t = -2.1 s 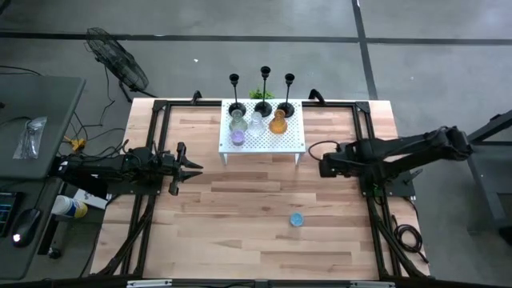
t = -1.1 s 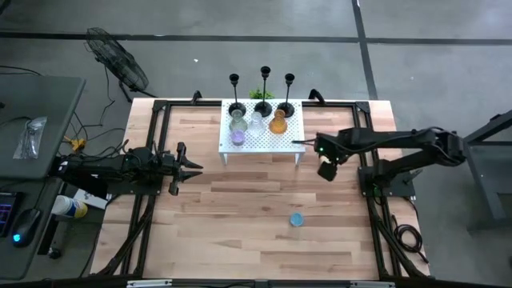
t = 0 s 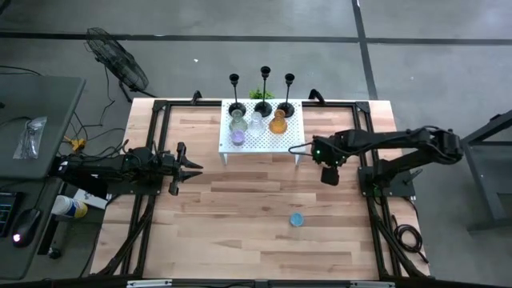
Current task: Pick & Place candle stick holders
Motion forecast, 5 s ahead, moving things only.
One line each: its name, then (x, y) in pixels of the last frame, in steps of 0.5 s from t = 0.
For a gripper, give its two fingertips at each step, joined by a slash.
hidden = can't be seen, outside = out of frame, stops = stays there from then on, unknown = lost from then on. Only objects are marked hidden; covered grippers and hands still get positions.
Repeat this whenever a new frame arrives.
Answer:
yellow candle in glass holder: hidden hidden hidden (326, 158) (326, 158) (327, 158) (328, 162) (325, 172) (323, 176) hidden hidden
robot's right gripper: (324, 172)/(326, 161) (320, 167)/(329, 163) (327, 156)/(338, 156) (330, 157)/(341, 157) (333, 158)/(339, 158) (334, 158)/(337, 158) (333, 161)/(333, 161) (331, 173)/(331, 173) (327, 176)/(327, 176) (317, 176)/(317, 176) (282, 169)/(282, 169)

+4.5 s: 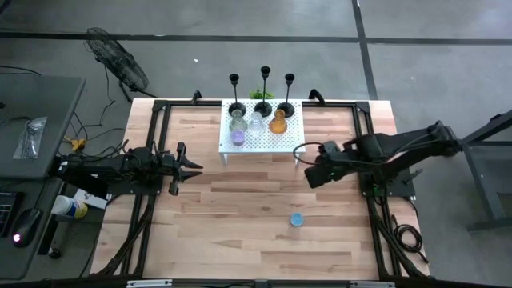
robot's right gripper: (319, 176)/(319, 176) (284, 170)/(284, 170) (267, 155)/(267, 155) (265, 144)/(266, 144) (271, 139)/(271, 139) (270, 138)/(270, 138) (273, 136)/(273, 136) (271, 136)/(272, 136) stops

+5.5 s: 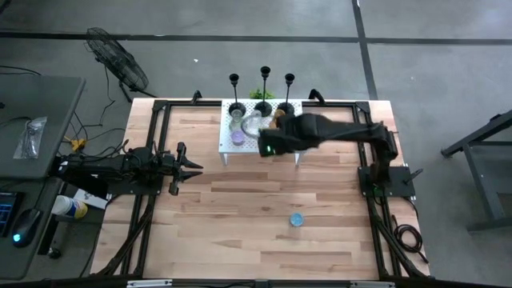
robot's right gripper: (281, 143)/(285, 142) (291, 185)/(301, 183) (300, 201)/(309, 201) (301, 210)/(310, 208) (300, 212)/(309, 210) (301, 217)/(309, 214) (300, 218)/(307, 215) (302, 217)/(305, 216) (303, 216)/(304, 216) (303, 217)/(303, 217) (308, 210)/(308, 210)

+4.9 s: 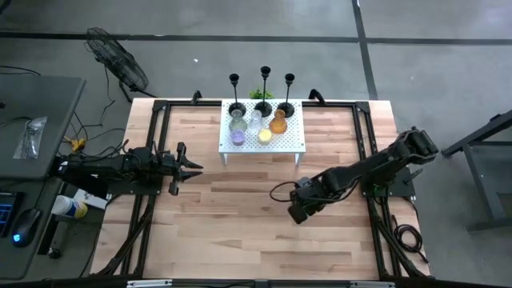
blue candle in glass holder: hidden hidden (322, 195) (327, 177) (330, 164) (328, 159) (320, 152) (310, 144) (298, 141) (292, 140) (287, 139)
robot's right gripper: (306, 212)/(306, 212) (320, 200)/(320, 200) (330, 190)/(330, 190) (333, 171)/(333, 171) (337, 158)/(337, 158) (335, 151)/(335, 151) (326, 146)/(326, 146) (315, 138)/(315, 138) (302, 134)/(302, 134) (295, 133)/(295, 133) (291, 132)/(291, 132)

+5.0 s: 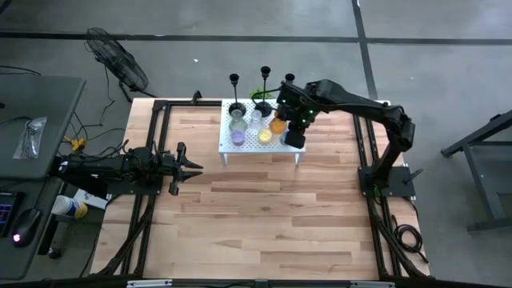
robot's right gripper: (291, 132)/(291, 132) (293, 131)/(293, 130) (294, 128)/(294, 128) (293, 130)/(293, 129) (293, 128)/(293, 128) (293, 128)/(293, 128) (291, 129)/(291, 128) (290, 131)/(293, 124) (293, 133)/(295, 126) (291, 142)/(292, 134) (307, 158)/(309, 150)

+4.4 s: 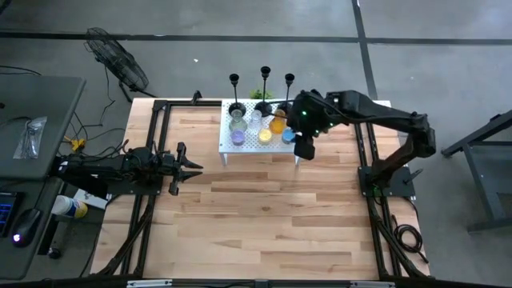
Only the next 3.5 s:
robot's right gripper: (292, 140)/(293, 132) (302, 154)/(303, 147) (317, 168)/(317, 161) (318, 175)/(317, 167) (322, 177)/(320, 170) (323, 176)/(322, 169) (322, 168)/(321, 161) (322, 176)/(321, 168)

